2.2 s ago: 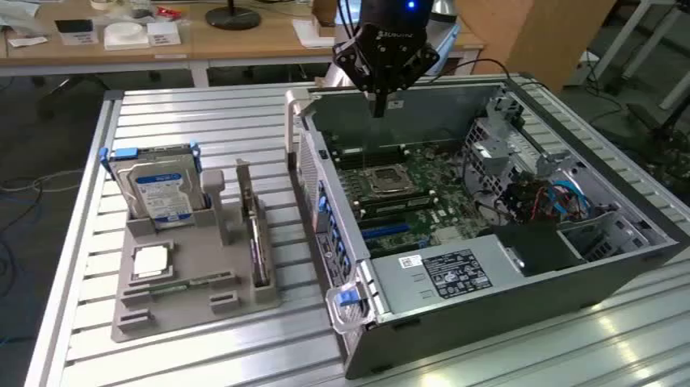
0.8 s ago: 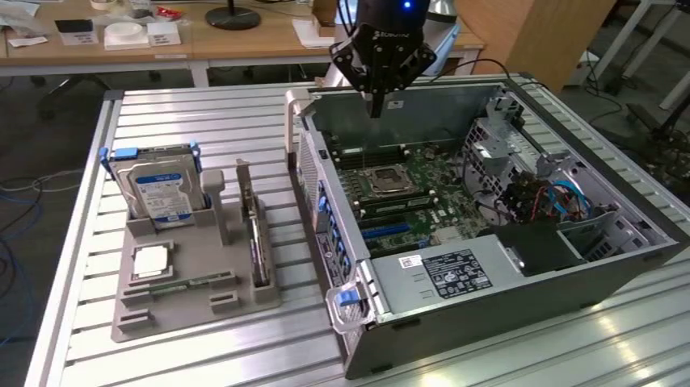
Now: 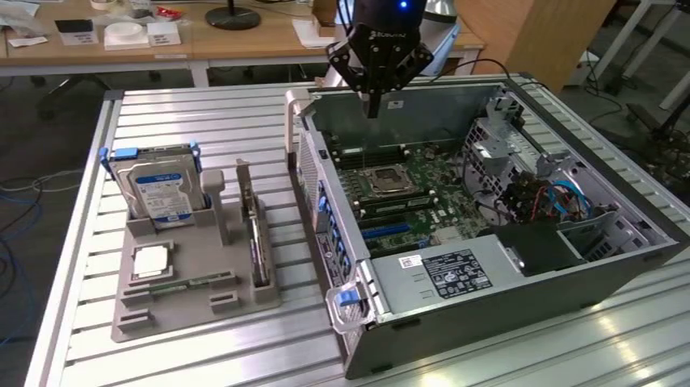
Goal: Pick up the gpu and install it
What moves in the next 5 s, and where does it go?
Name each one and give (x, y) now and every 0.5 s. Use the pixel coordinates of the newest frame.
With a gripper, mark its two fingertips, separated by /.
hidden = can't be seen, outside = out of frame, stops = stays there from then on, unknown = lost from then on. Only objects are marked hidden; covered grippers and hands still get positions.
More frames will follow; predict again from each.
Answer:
gripper: (369, 114)/(369, 114) (367, 114)/(367, 114) (365, 114)/(365, 114) (363, 115)/(363, 115) (360, 115)/(360, 115) (357, 115)/(356, 115) (354, 115)/(353, 115) (350, 116)/(349, 116) (347, 116)/(347, 116) stops

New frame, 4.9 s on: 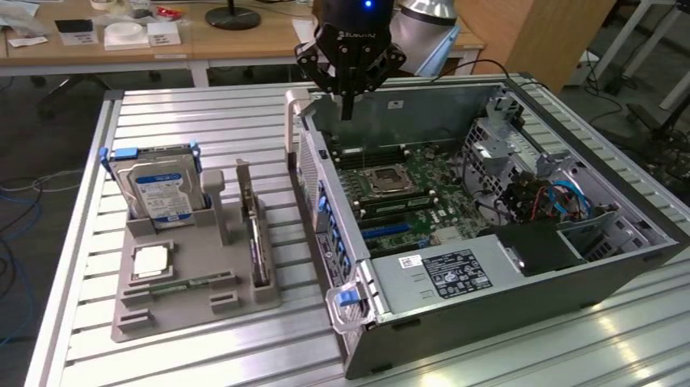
gripper: (344, 116)/(343, 116) (343, 116)/(342, 116) (341, 116)/(341, 116) (340, 116)/(340, 116) (338, 117)/(338, 117) (336, 117)/(336, 117) (332, 117)/(332, 117) (329, 117)/(329, 117) (327, 118)/(327, 118) (324, 118)/(323, 118) (317, 118)/(317, 119)

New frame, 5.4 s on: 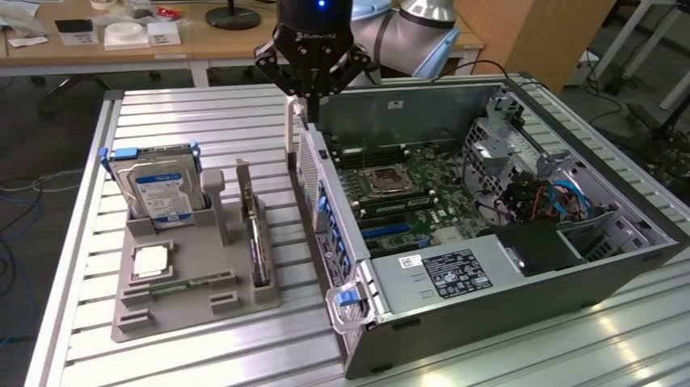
gripper: (311, 119)/(311, 119) (305, 120)/(305, 120) (301, 120)/(300, 120) (297, 120)/(297, 120) (291, 121)/(291, 121) (283, 122)/(282, 122) (275, 123)/(275, 123) (269, 124)/(269, 124) (262, 125)/(262, 125) (255, 126)/(255, 126) (249, 127)/(249, 127)

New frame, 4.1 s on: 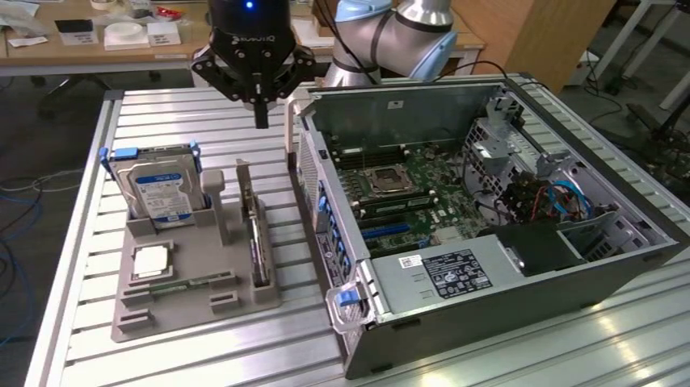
gripper: (261, 125)/(260, 125) (254, 126)/(253, 126) (249, 127)/(248, 127) (248, 127)/(247, 127) (246, 128)/(245, 128) (246, 131)/(245, 131) (246, 136)/(246, 136) (247, 141)/(247, 141) (248, 146)/(248, 146) (249, 152)/(249, 152) (247, 154)/(247, 154)

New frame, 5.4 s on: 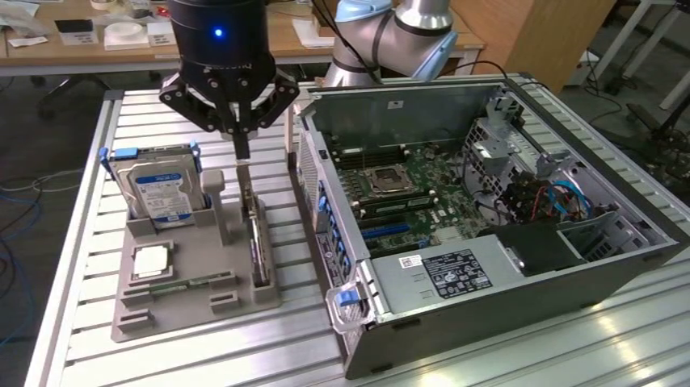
gripper: (244, 155)/(243, 155) (242, 155)/(241, 155) (242, 155)/(241, 155) (242, 155)/(241, 155) (242, 155)/(241, 155) (249, 155)/(233, 156) (257, 153)/(225, 156) (259, 155)/(224, 158) (259, 158)/(225, 160) (259, 161)/(225, 163) (260, 166)/(226, 169)

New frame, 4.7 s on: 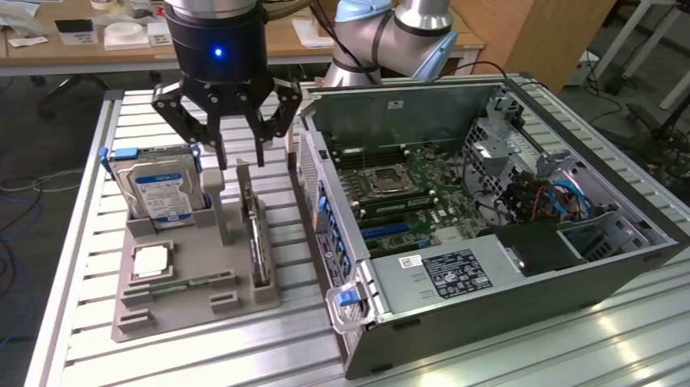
gripper: (259, 163)/(226, 166) (260, 167)/(226, 170) (260, 168)/(226, 171) (260, 170)/(227, 173) (260, 175)/(228, 177) (260, 178)/(228, 180) stops

